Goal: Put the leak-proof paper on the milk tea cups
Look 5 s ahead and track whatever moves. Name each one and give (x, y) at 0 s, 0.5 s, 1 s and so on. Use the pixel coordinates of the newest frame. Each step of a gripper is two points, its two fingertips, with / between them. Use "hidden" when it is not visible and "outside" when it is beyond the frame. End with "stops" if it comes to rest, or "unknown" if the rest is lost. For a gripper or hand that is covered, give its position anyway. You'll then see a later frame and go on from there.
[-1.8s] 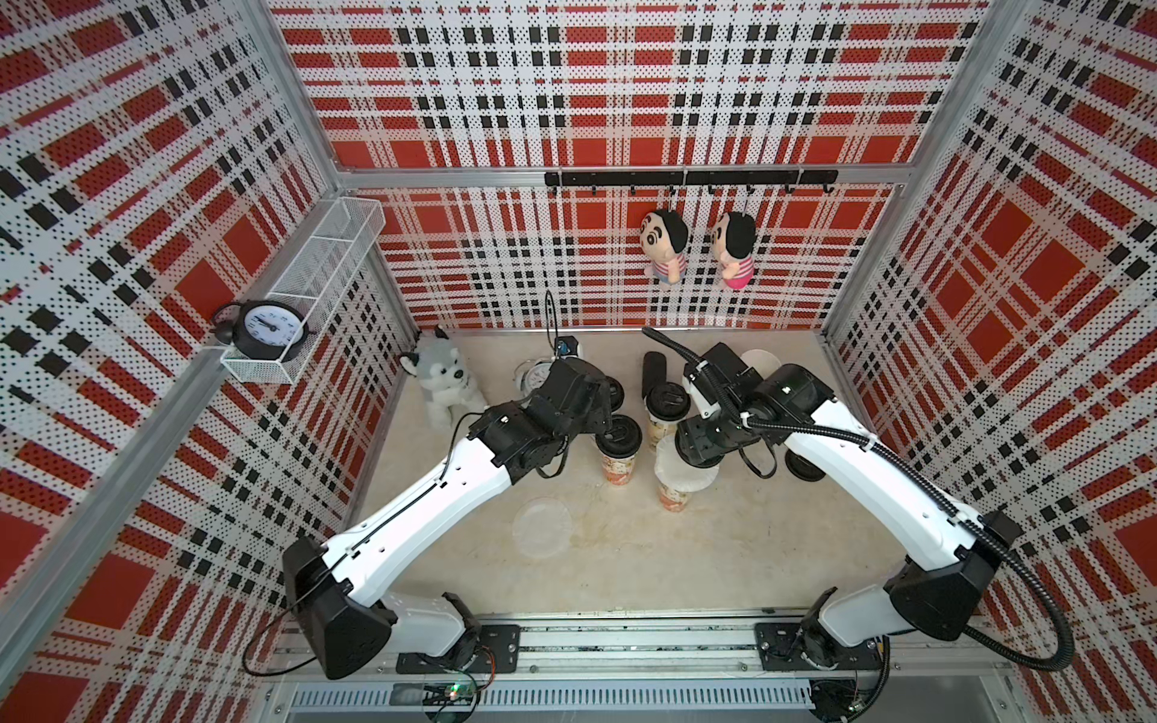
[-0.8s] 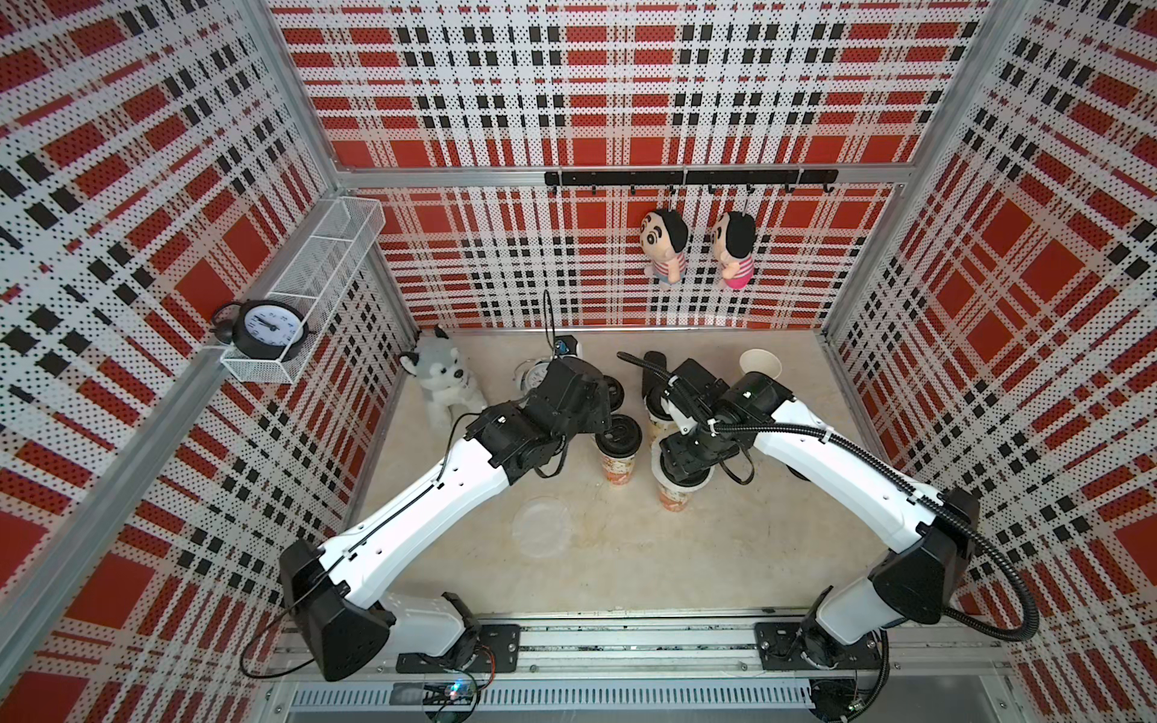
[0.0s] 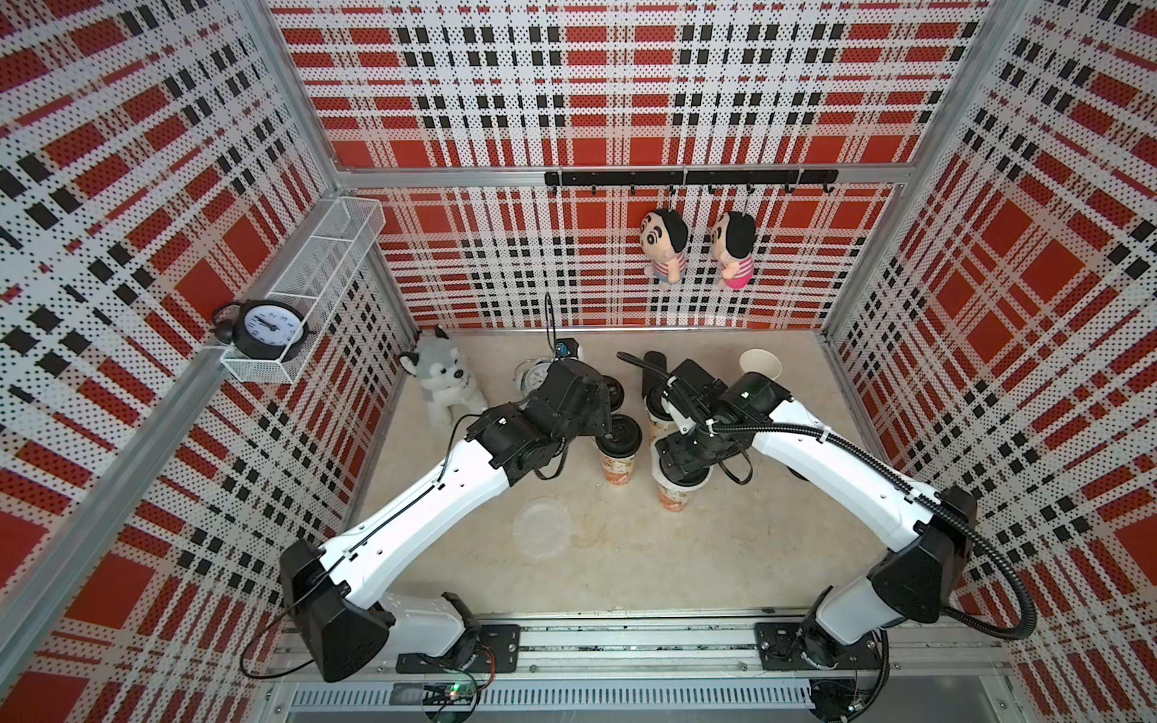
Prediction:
robot's left gripper: (570, 400)/(605, 399) (599, 414)/(634, 418) (652, 450)/(684, 462) (659, 450)/(691, 462) (660, 443)/(692, 454) (659, 444)/(688, 455) stops
robot's right gripper: (665, 467)/(704, 451) (680, 431)/(725, 422) (734, 435)/(777, 444) (736, 440)/(776, 450) (735, 441)/(776, 450) (735, 442)/(776, 451) (732, 444)/(771, 453) (716, 450)/(750, 457) (705, 455)/(737, 461) stops

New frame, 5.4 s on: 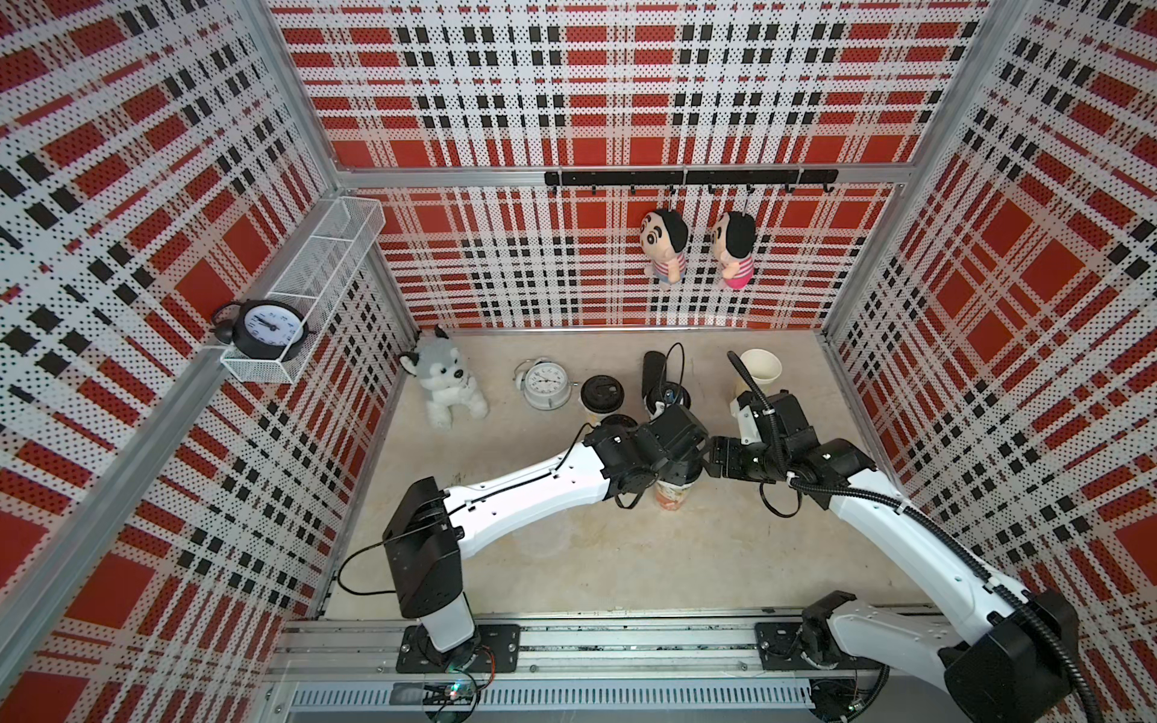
robot's left gripper: (656, 449)/(683, 457) (656, 452)/(683, 460) (657, 452)/(684, 460) (656, 452)/(683, 460) (656, 453)/(679, 460) (643, 459)/(658, 462) (643, 452)/(657, 454) (645, 450)/(659, 451) (648, 447)/(661, 449) (650, 452)/(662, 454) (653, 459)/(662, 460)

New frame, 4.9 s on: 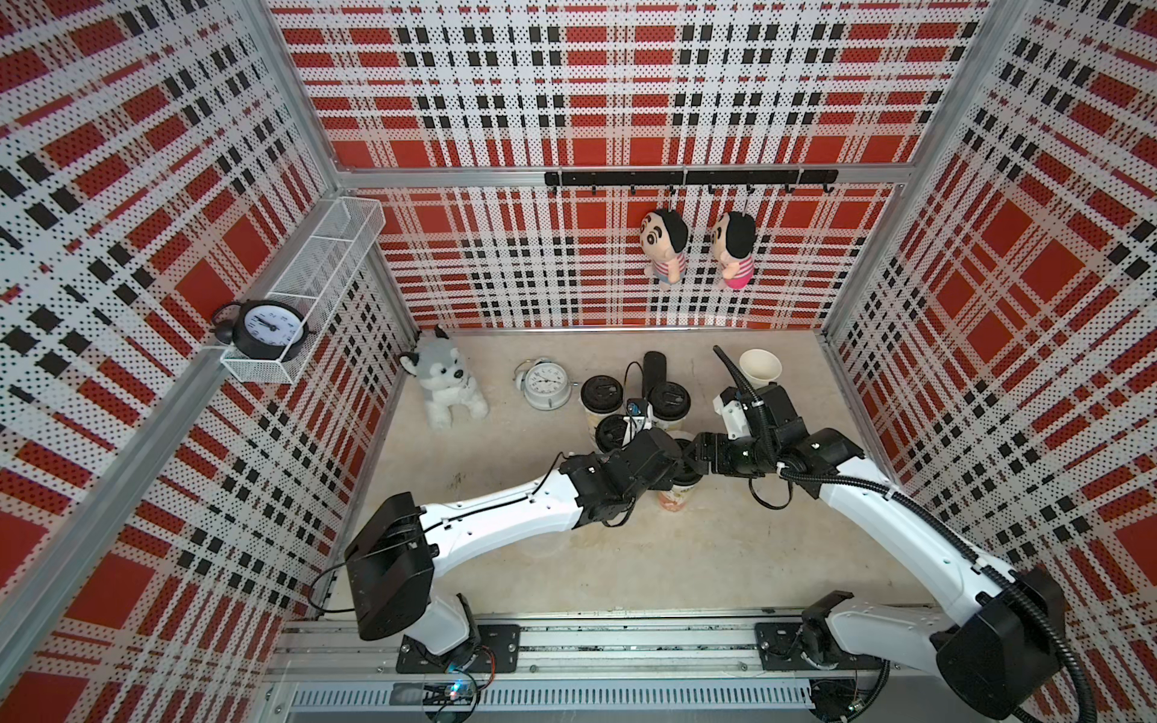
robot's left gripper: (652, 458)/(662, 459) (655, 465)/(662, 464) (663, 472)/(670, 471) (663, 476)/(673, 474) (651, 473)/(674, 471) (651, 454)/(682, 458) (597, 397)/(629, 395) (561, 387)/(591, 383) (648, 430)/(671, 435) (669, 464)/(689, 471) (674, 458)/(692, 465)
robot's right gripper: (684, 459)/(715, 462) (684, 461)/(714, 464) (686, 461)/(717, 464) (688, 463)/(718, 466) (687, 465)/(717, 468) (686, 465)/(716, 469) (690, 461)/(722, 467) (691, 432)/(727, 437) (718, 447)/(756, 452) (721, 467)/(759, 473) (719, 467)/(756, 473)

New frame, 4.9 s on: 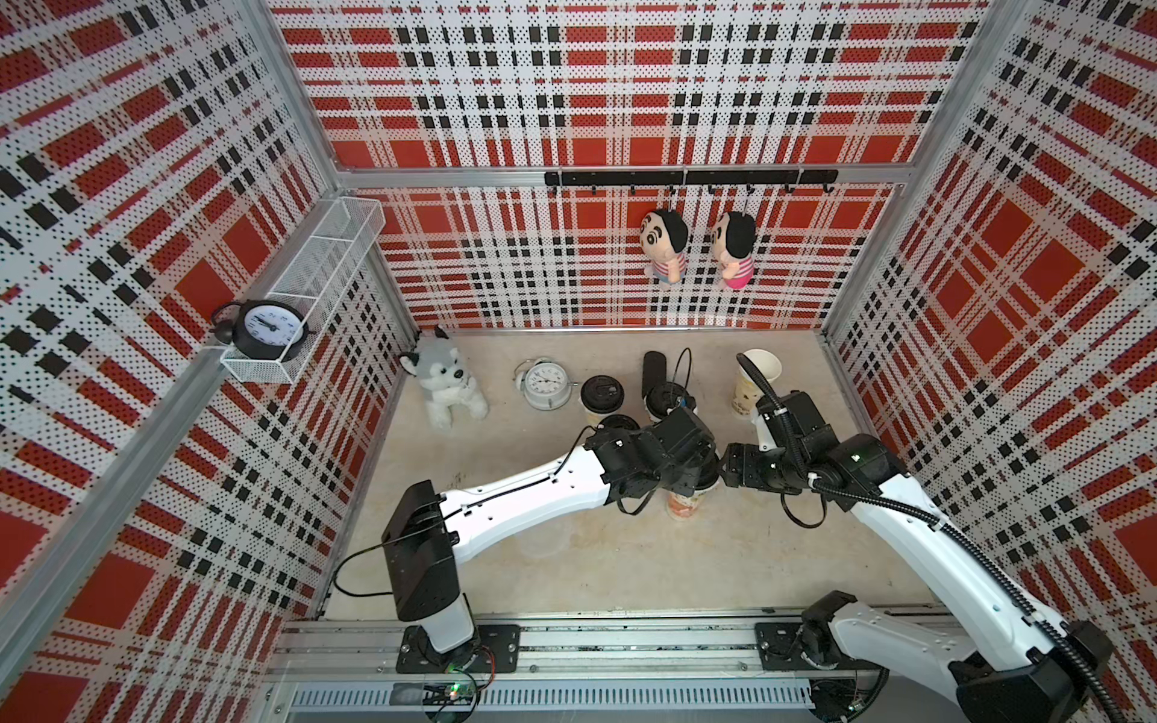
black cup lid: (692, 468) (692, 468) (692, 467) (688, 465) (678, 455) stops
orange-printed milk tea cup: (687, 486) (687, 486) (686, 485) (683, 481) (673, 472) (671, 468) (671, 468) (673, 468) hidden hidden hidden
robot's right gripper: (719, 467)/(756, 473) (717, 469)/(754, 475) (717, 467)/(753, 473) (713, 465)/(749, 471) (698, 459)/(728, 470) (698, 454)/(726, 467) (693, 454)/(723, 469) (694, 457)/(727, 473) (696, 469)/(734, 480) (695, 461)/(734, 470) (694, 451)/(734, 458)

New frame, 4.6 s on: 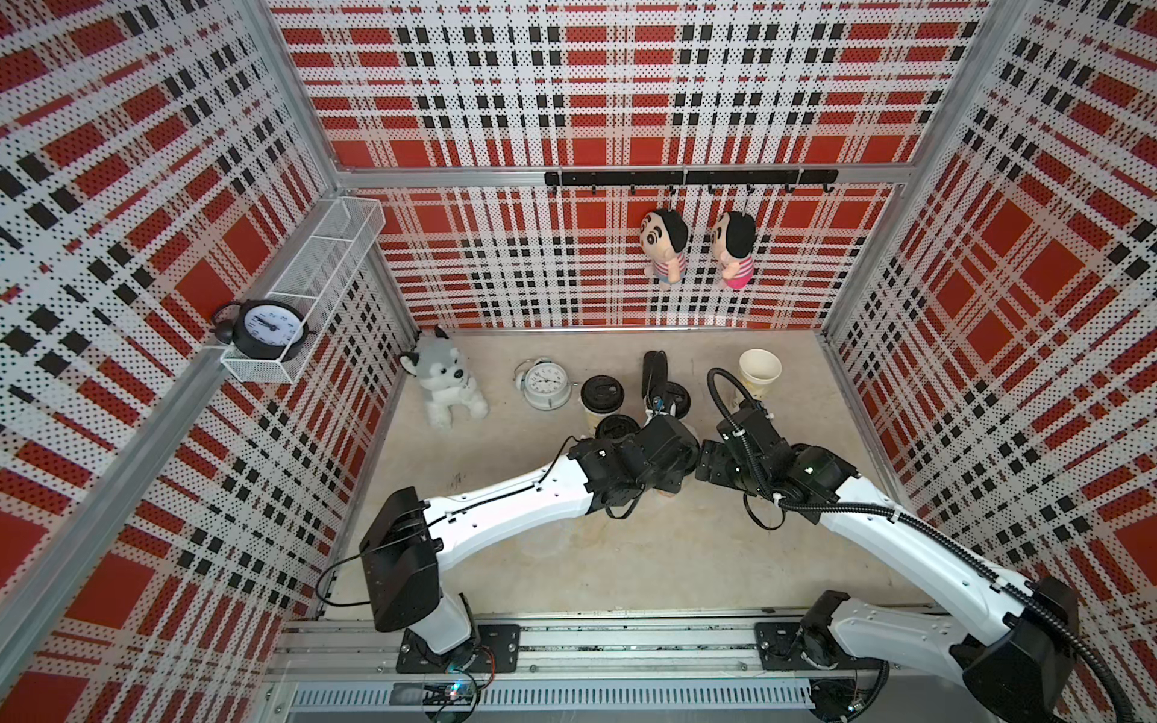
cream milk tea cup: (756, 381) (756, 381) (756, 381) (756, 381) (756, 381) (753, 384) (752, 385) (752, 385) (752, 385) (754, 392) (758, 432)
robot's left gripper: (660, 458)/(678, 462) (664, 448)/(682, 453) (662, 445)/(684, 452) (671, 418)/(696, 426) (618, 385)/(666, 393) (574, 372)/(625, 373) (571, 371)/(622, 371) (571, 372)/(622, 370) (570, 372)/(621, 370) (567, 380)/(618, 378) (554, 390)/(606, 387)
robot's right gripper: (695, 459)/(734, 468) (690, 439)/(729, 446) (697, 411)/(736, 418) (710, 410)/(751, 420) (746, 388)/(793, 398) (735, 370)/(779, 376) (739, 364)/(783, 369) (739, 364)/(783, 369) (738, 368)/(780, 372) (740, 369)/(777, 373) (742, 414)/(783, 416)

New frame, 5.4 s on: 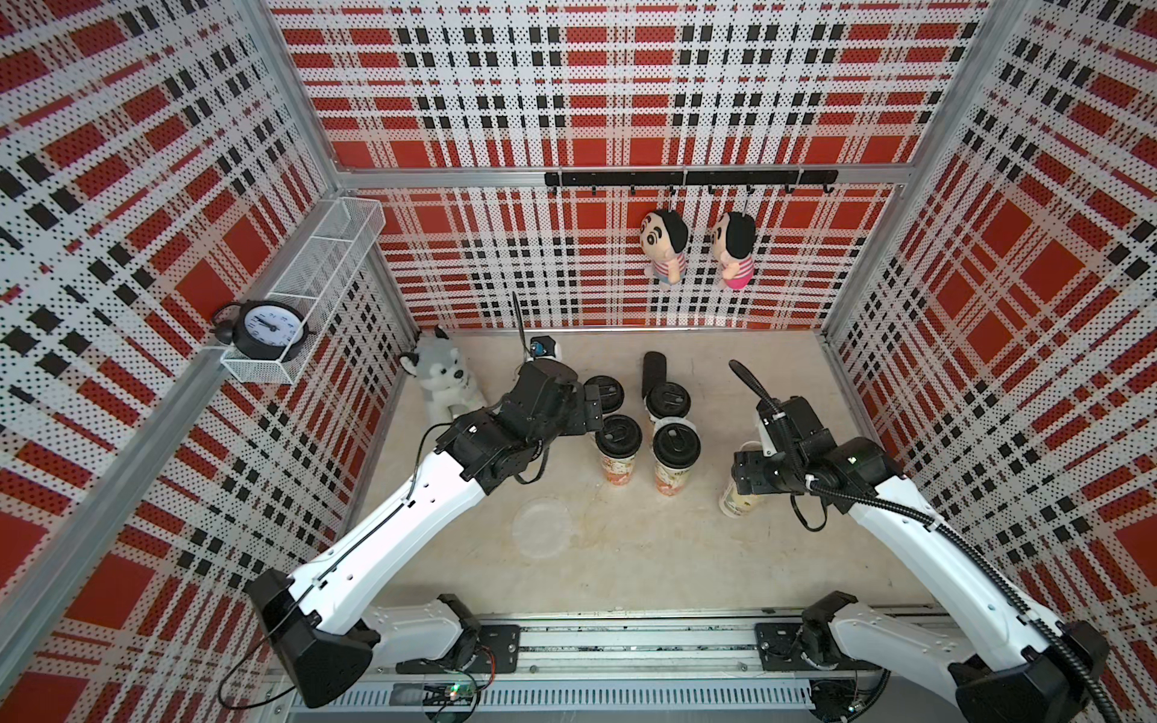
cream milk tea cup: (745, 483) (701, 528) hidden hidden (636, 499) stops
round translucent leak-proof paper: (542, 528) (542, 528) (542, 528) (542, 528) (542, 528) (542, 528) (543, 526) hidden hidden (640, 484) (645, 495)
robot's left gripper: (545, 398)/(596, 395) (531, 433)/(581, 425) (510, 457)/(557, 443) (510, 476)/(553, 462) (509, 520)/(541, 510) (506, 537)/(530, 526) (516, 533)/(521, 530) (516, 530)/(517, 530) (546, 453)/(547, 453) (645, 443)/(646, 443) (636, 458)/(637, 458)
robot's right gripper: (734, 472)/(774, 469) (683, 518)/(721, 502) (624, 512)/(659, 492) (608, 510)/(651, 486) (609, 483)/(657, 459) (648, 457)/(695, 439) (656, 455)/(702, 436) (662, 455)/(707, 437) (685, 433)/(732, 424) (722, 417)/(772, 417) (730, 419)/(780, 419)

